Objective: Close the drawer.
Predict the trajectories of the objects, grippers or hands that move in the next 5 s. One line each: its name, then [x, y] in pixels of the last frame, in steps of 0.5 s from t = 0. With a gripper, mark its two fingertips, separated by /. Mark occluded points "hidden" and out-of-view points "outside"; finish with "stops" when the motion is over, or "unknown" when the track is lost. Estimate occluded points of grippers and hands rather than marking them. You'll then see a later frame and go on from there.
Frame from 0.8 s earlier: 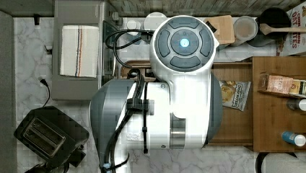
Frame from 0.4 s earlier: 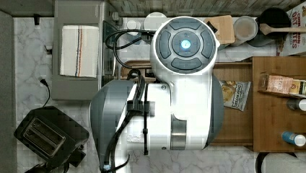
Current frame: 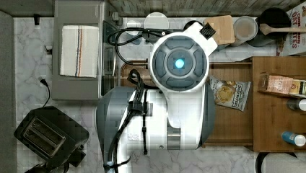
wooden drawer with black handle: [227, 104] [227, 104] [227, 104] [227, 104] [232, 104] [240, 104] [247, 104] [256, 104] [266, 104] [275, 104] [275, 104]
gripper: [173, 67]/[167, 66] [170, 73]/[164, 73] [167, 70]/[163, 70] [169, 81]/[165, 81] [171, 93]/[167, 93] [186, 101]/[183, 101] [202, 100]/[199, 100] [217, 95]/[214, 96] [236, 95]/[232, 96] stops

